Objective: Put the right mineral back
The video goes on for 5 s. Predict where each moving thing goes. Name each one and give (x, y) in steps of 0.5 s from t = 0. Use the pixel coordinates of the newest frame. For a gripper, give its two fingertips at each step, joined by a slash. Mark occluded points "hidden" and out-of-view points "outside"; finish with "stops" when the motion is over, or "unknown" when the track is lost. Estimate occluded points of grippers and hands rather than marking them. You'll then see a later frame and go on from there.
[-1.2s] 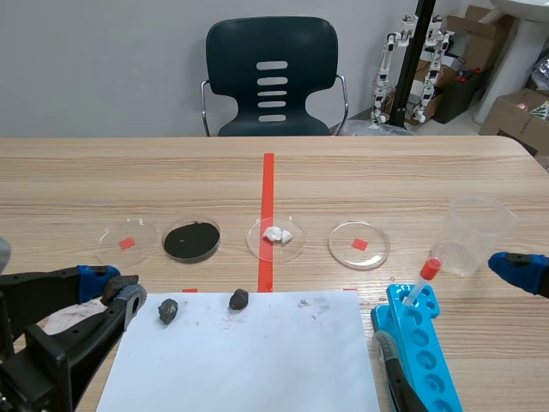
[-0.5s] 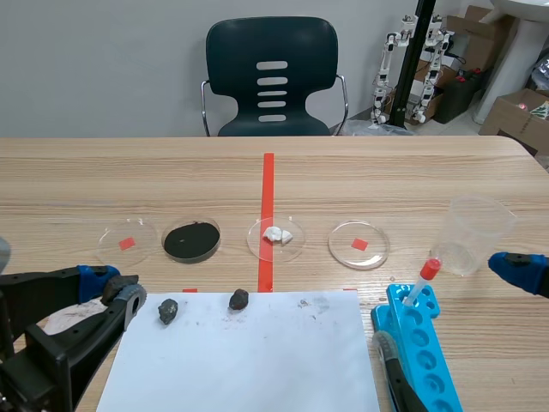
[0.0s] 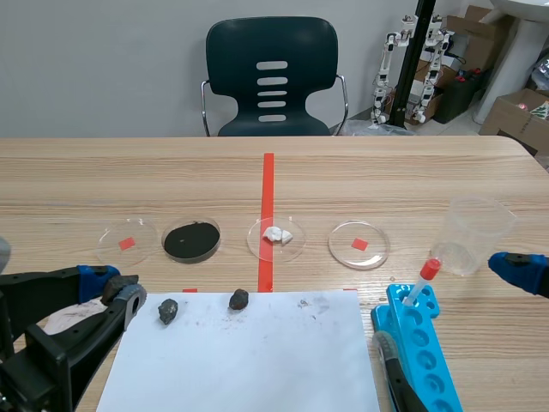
dark brown mineral rock: (120, 289) (145, 270) (237, 288) (302, 287) hidden hidden hidden (317, 302) stops
robot's left gripper: (113, 278)/(126, 286) (125, 260)/(138, 268) (233, 281)/(243, 289) (300, 277)/(309, 284) (327, 285)/(336, 290) (321, 284)/(330, 289) (309, 296)/(318, 301) (296, 286)/(332, 306) (288, 281)/(346, 314) (223, 242)/(291, 278) (105, 251)/(186, 284)

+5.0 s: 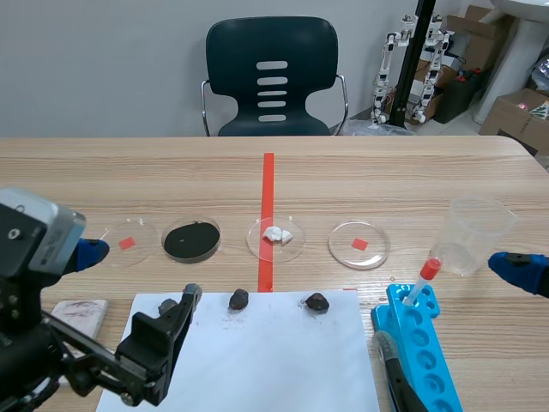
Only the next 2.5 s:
robot's left gripper: (105, 251)/(186, 284) (35, 274)/(131, 316) (16, 267)/(118, 305) stops

